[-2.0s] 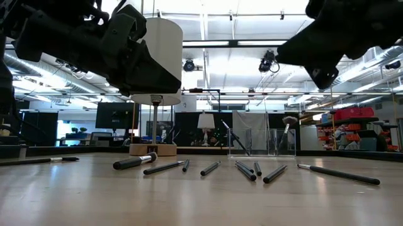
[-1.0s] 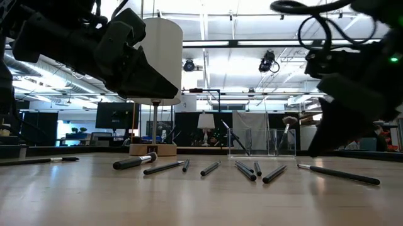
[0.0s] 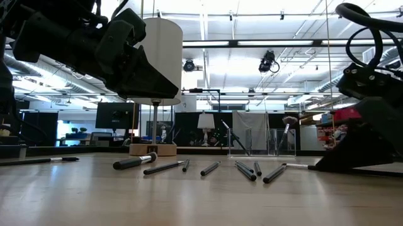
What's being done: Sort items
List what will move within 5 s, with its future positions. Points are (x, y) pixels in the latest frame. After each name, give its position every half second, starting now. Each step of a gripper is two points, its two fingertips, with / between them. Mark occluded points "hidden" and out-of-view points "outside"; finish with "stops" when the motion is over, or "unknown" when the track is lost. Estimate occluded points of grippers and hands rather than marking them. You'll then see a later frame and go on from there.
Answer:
slim black makeup brush with small tip: (343, 170) (344, 170) (344, 169) (346, 168) (330, 118) (314, 69) (298, 19) (293, 4) (291, 1) (284, 21) (276, 45)
robot's left gripper: (174, 95)/(177, 91) (174, 95)/(177, 91) (174, 95)/(177, 91) (173, 95)/(176, 91) (173, 94)/(176, 90) (184, 80)/(182, 76) (212, 46)/(209, 34) outside outside outside (237, 24)/(237, 23)
robot's right gripper: (323, 181)/(326, 180) (310, 181)/(314, 178) (311, 181)/(312, 180) (319, 179)/(319, 178) (319, 165)/(319, 165) (290, 114)/(290, 114) outside outside outside outside (269, 42)/(265, 55)

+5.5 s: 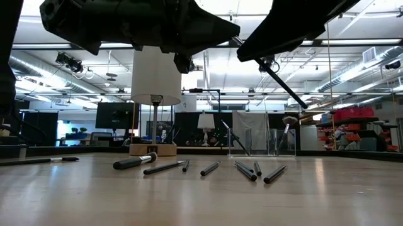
slim black makeup brush with small tip: (268, 70) (259, 80) (250, 89) (250, 103) (257, 119) (262, 131) (263, 136) (263, 137) stops
robot's left gripper: (237, 32)/(238, 32) (232, 29)/(233, 21) (187, 90)/(189, 85) (175, 91)/(177, 84) (176, 90)/(178, 84) (177, 89)/(178, 83) (177, 89)/(179, 82) (177, 89)/(179, 82) (177, 89)/(179, 82) (177, 89)/(179, 82) (178, 84)/(180, 77)
robot's right gripper: (239, 55)/(240, 58) (245, 73)/(245, 73) (233, 74)/(234, 74) (243, 96)/(243, 96) (249, 106)/(249, 106) (249, 124)/(250, 124) (251, 128)/(252, 128) (250, 128)/(254, 128) (248, 112)/(253, 112) (235, 76)/(237, 79) (241, 124)/(242, 128)

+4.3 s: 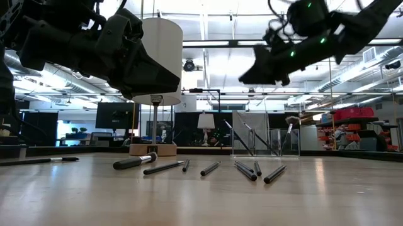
thick black powder brush: (135, 161) (135, 161) (135, 161) (135, 161) (135, 161) (129, 161) (133, 144) (171, 70) (189, 44) (191, 41) (192, 41)
robot's left gripper: (177, 89)/(179, 82) (176, 88)/(178, 81) (153, 92)/(154, 91) (104, 131)/(111, 127) (132, 163)/(149, 160) (119, 176)/(125, 177) (121, 168)/(123, 168) (182, 67)/(183, 63) (198, 38)/(199, 34) (198, 41)/(198, 37) (194, 56)/(196, 48)
robot's right gripper: (238, 80)/(242, 82) (243, 103)/(243, 107) (235, 125)/(238, 132) (228, 112)/(233, 120) (225, 108)/(230, 116) (227, 106)/(231, 115) (227, 100)/(229, 110) (220, 89)/(220, 102) (196, 27)/(198, 47) (198, 27)/(199, 34) (198, 38)/(199, 41)

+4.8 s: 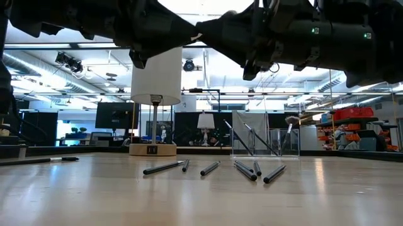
thick black powder brush: (191, 40) (192, 43) (196, 49) (225, 59) (282, 72) (289, 105) (285, 131) (286, 134) stops
robot's left gripper: (197, 44)/(198, 39) (192, 63)/(196, 51) (188, 74)/(188, 59) (180, 91)/(183, 82) (183, 92)/(186, 83) (186, 93)/(191, 85) (186, 94)/(191, 85) (186, 94)/(191, 85) (186, 94)/(191, 85) (186, 94)/(191, 85) (184, 96)/(190, 88)
robot's right gripper: (198, 29)/(198, 33) (198, 43)/(198, 47) (197, 41)/(198, 44) (230, 63)/(231, 65) (288, 73)/(289, 74) (289, 103)/(290, 104) (287, 124)/(288, 125) (287, 128)/(290, 129) (283, 116)/(289, 119) (281, 101)/(287, 103) (252, 81)/(255, 87)

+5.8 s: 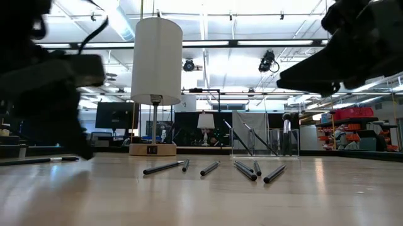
long black makeup brush with flat bristles: (35, 161) (35, 161) (35, 161) (35, 161) (50, 162) (60, 163) (55, 164) (74, 148) (150, 102) (166, 91) (181, 80)
robot's left gripper: (88, 157)/(90, 156) (39, 149)/(45, 149) (39, 157)/(49, 158) (48, 163)/(51, 165) (70, 166)/(72, 168) (77, 169)/(77, 170) (72, 163)/(73, 163) (97, 144)/(97, 144) (171, 102)/(171, 101) (201, 74)/(201, 72) (201, 73)/(201, 70)
robot's right gripper: (279, 78)/(276, 85) (267, 87)/(267, 93) (266, 86)/(267, 93) (266, 86)/(267, 93) (266, 86)/(267, 93) (266, 86)/(266, 93) (266, 85)/(266, 92) (266, 85)/(266, 92) (261, 108)/(259, 115) (235, 84)/(229, 76) (233, 78)/(228, 69)

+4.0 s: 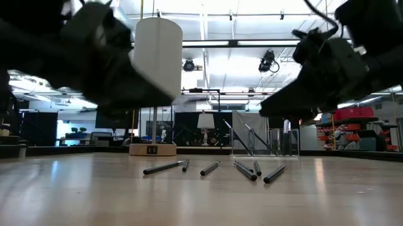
long black makeup brush with flat bristles: (150, 102) (166, 91) (181, 80) (188, 76) (201, 97) (284, 81) (291, 91) (288, 108) (285, 118) (283, 121) (281, 123)
robot's left gripper: (171, 102)/(171, 101) (201, 74)/(201, 72) (201, 73)/(201, 70) (201, 74)/(201, 71) (207, 85)/(208, 72) (195, 109)/(197, 98) (191, 109)/(193, 102) stops
robot's right gripper: (261, 108)/(259, 115) (235, 84)/(229, 76) (233, 78)/(228, 69) (231, 72)/(231, 71) (244, 88)/(244, 88) (306, 53)/(305, 53) (299, 77)/(299, 77) (296, 91)/(295, 91) (290, 102)/(289, 102) (287, 102)/(285, 102) (283, 103)/(282, 103)

